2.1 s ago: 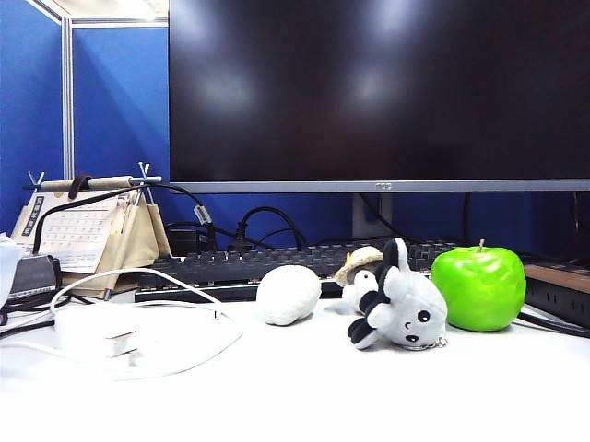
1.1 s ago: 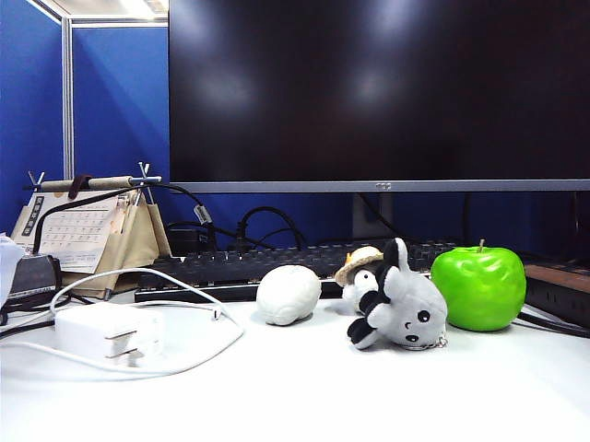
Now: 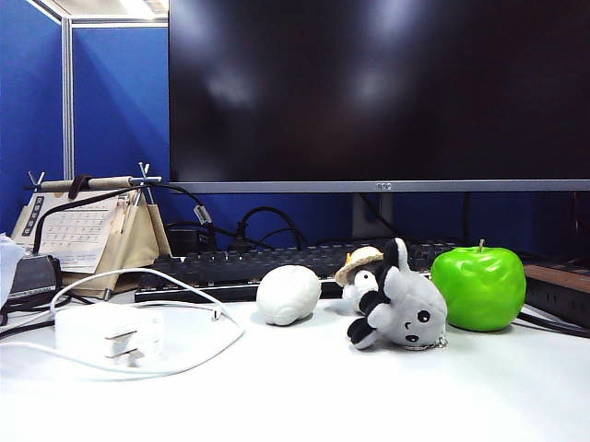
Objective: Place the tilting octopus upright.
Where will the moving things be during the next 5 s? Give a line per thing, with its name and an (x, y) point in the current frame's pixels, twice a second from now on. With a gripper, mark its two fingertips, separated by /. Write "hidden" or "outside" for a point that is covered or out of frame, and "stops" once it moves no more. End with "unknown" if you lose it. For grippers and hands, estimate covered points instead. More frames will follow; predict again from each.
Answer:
robot's left gripper: outside outside outside outside (125, 75)/(125, 75) (149, 44)/(150, 44) stops
robot's right gripper: outside outside (564, 27)/(566, 31) (437, 145)/(440, 148) (405, 155)/(408, 157) (399, 163)/(410, 170) (373, 240)/(407, 254) (368, 234)/(401, 247) (378, 240)/(412, 252) (379, 246)/(412, 258) (403, 249)/(438, 260)

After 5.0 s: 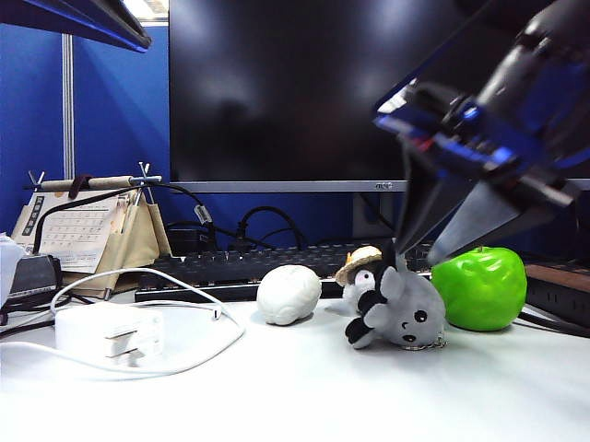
gray octopus plush: (398, 303) (398, 303) (398, 303) (398, 303) (392, 301) (374, 297) (373, 297) (374, 300) (363, 298) (351, 296) (351, 296)
robot's right gripper: (401, 250)/(437, 261) (444, 228)/(481, 239) (456, 284)/(492, 290) (432, 304)/(467, 310) (418, 325)/(440, 328) (411, 307)/(413, 308) (406, 302)/(408, 303) (401, 258)/(410, 260) (394, 298)/(412, 302) (371, 280)/(374, 281) (346, 224)/(362, 234)

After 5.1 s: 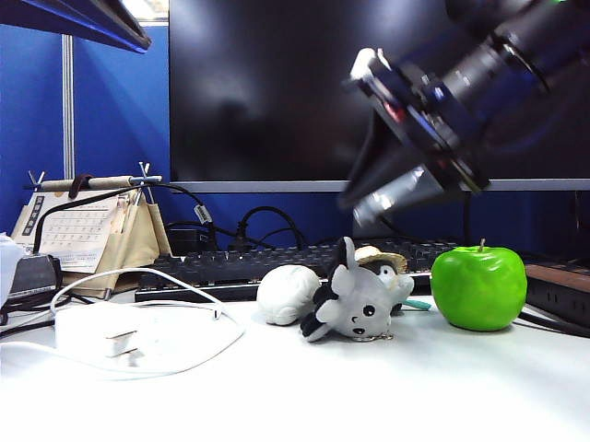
gray octopus plush: (351, 296) (351, 296) (348, 298) (344, 302) (343, 295) (389, 275) (515, 240) (489, 241) (545, 245) (551, 270) (494, 301)
robot's left gripper: (148, 47)/(148, 47) (151, 41)/(151, 41) (153, 37)/(153, 37) (153, 37)/(153, 37) (153, 38)/(153, 37) (152, 40)/(152, 40) (152, 40)/(152, 40) (158, 31)/(158, 31) (155, 36)/(155, 35) (145, 51)/(145, 51) (137, 61)/(137, 61)
robot's right gripper: (341, 209)/(358, 221) (341, 223)/(360, 235) (313, 226)/(344, 245) (324, 253)/(356, 269) (336, 273)/(341, 275) (367, 226)/(372, 228) (512, 202)/(516, 201) (503, 227)/(505, 223) (588, 197)/(588, 193) (574, 243)/(575, 238) (476, 309)/(479, 306)

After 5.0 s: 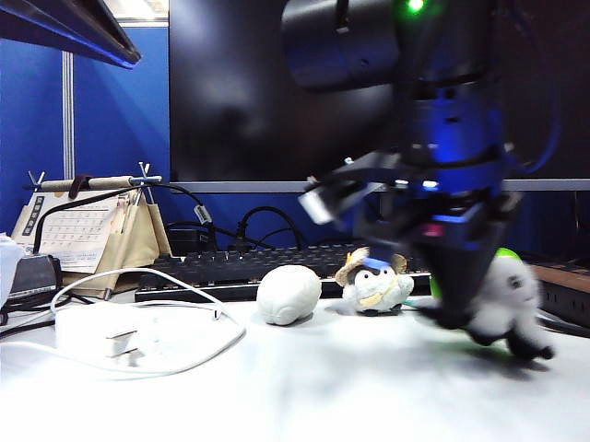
gray octopus plush: (489, 304) (463, 309) (472, 318) stops
robot's left gripper: (137, 61)/(137, 61) (137, 61)/(137, 61) (137, 61)/(137, 61) (143, 45)/(143, 45) outside outside outside outside outside (2, 68)/(3, 65) (1, 72)/(2, 70)
robot's right gripper: (466, 313)/(468, 309) (401, 328)/(439, 300) (356, 274)/(395, 255) (410, 98)/(432, 91) outside outside outside outside outside outside outside

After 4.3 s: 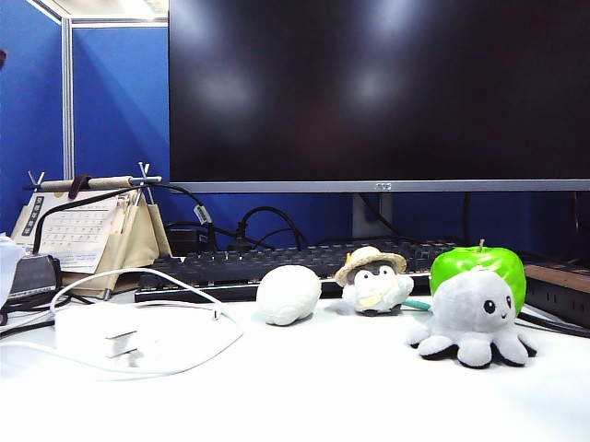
robot's left gripper: (2, 65)/(3, 62) (1, 72)/(2, 70) (0, 72)/(1, 69) outside outside outside outside outside outside outside outside

